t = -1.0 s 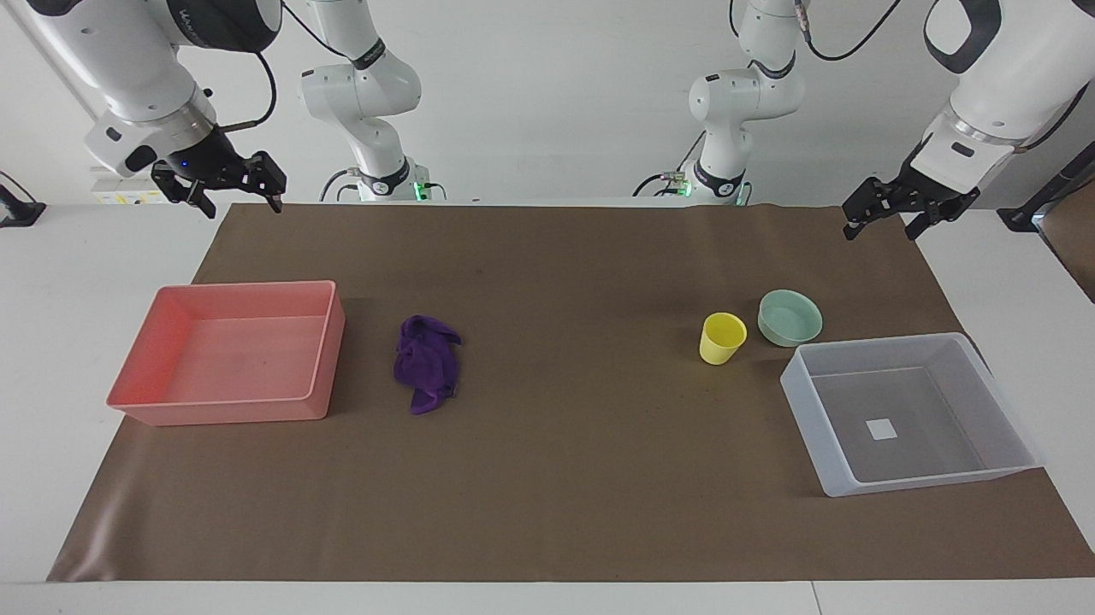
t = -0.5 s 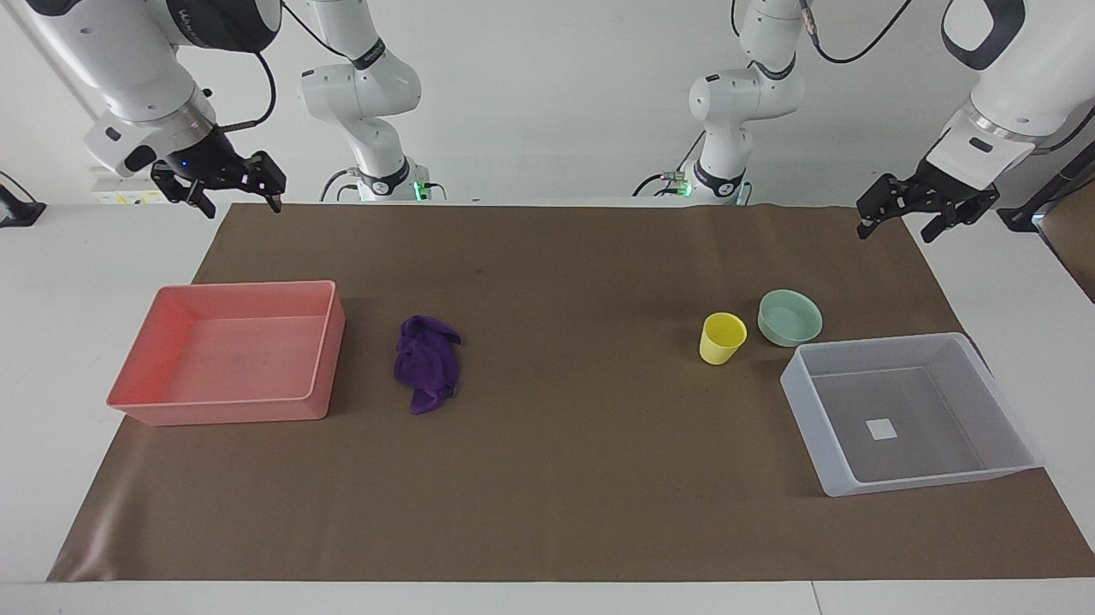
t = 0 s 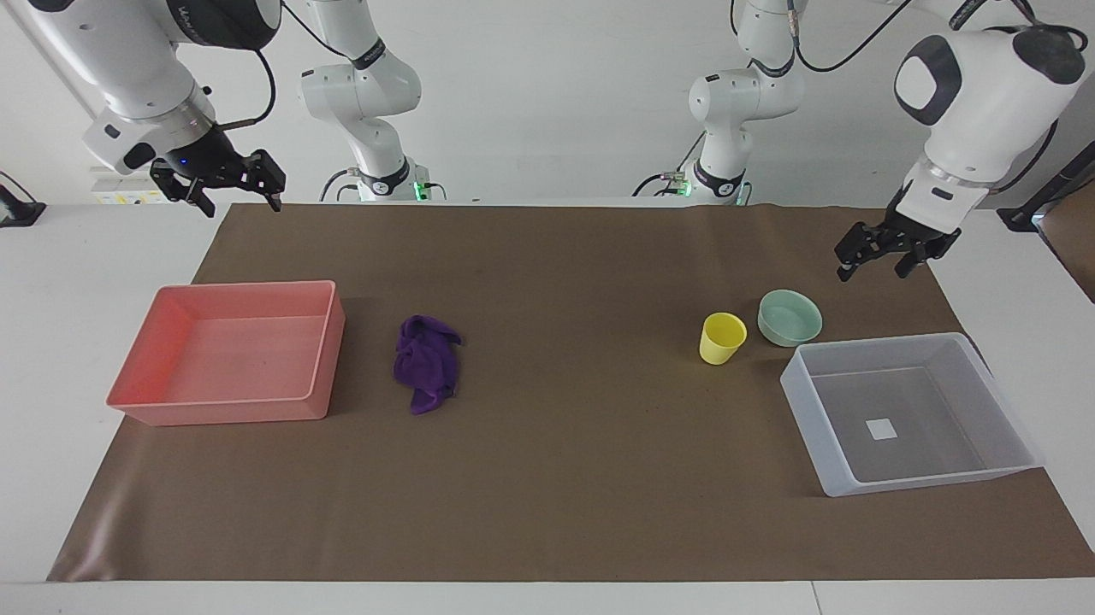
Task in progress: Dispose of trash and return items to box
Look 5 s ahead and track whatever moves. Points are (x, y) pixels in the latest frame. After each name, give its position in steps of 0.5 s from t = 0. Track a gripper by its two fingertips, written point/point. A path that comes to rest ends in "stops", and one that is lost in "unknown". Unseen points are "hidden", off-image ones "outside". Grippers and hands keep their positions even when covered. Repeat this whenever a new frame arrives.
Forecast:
purple cloth: (428, 360) (428, 360) (428, 360) (429, 361) (430, 362) (414, 350) (360, 324) (261, 318) (281, 340) (289, 351) (291, 354)
pale green bowl: (789, 318) (789, 318) (789, 318) (792, 314) (800, 305) (843, 326) (879, 389) (869, 416) stops
robot's left gripper: (847, 275)/(901, 271) (802, 296)/(847, 291) (796, 310)/(838, 303) (804, 324)/(828, 320) (822, 314)/(823, 313) (874, 291)/(875, 290) (911, 383)/(912, 383) (896, 407)/(917, 401) (812, 322)/(862, 315) (723, 327)/(767, 320) (732, 333)/(747, 330)
robot's right gripper: (215, 212)/(276, 208) (230, 237)/(292, 231) (330, 327)/(385, 319) (390, 377)/(438, 369) (405, 371)/(438, 366) (415, 364)/(421, 364) (354, 332)/(360, 331) (254, 321)/(260, 320) (271, 347)/(276, 347) (259, 345)/(292, 341) (245, 307)/(300, 300)

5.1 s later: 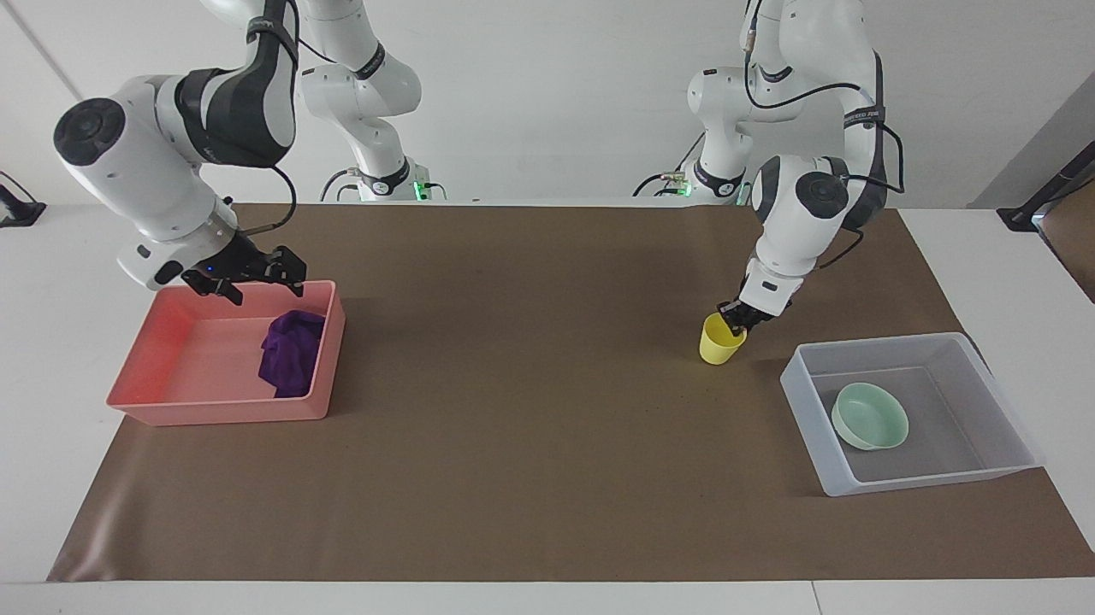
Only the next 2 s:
yellow cup: (722, 338) (776, 332) (882, 393) (880, 413) (881, 415)
robot's left gripper: (735, 334)/(745, 332) (793, 320)/(794, 320) (906, 385)/(907, 385) (891, 404)/(900, 398) (871, 344)/(916, 328)
robot's right gripper: (240, 298)/(297, 291) (221, 247)/(281, 240) (219, 218)/(279, 211) (203, 218)/(265, 213) (203, 219)/(264, 214)

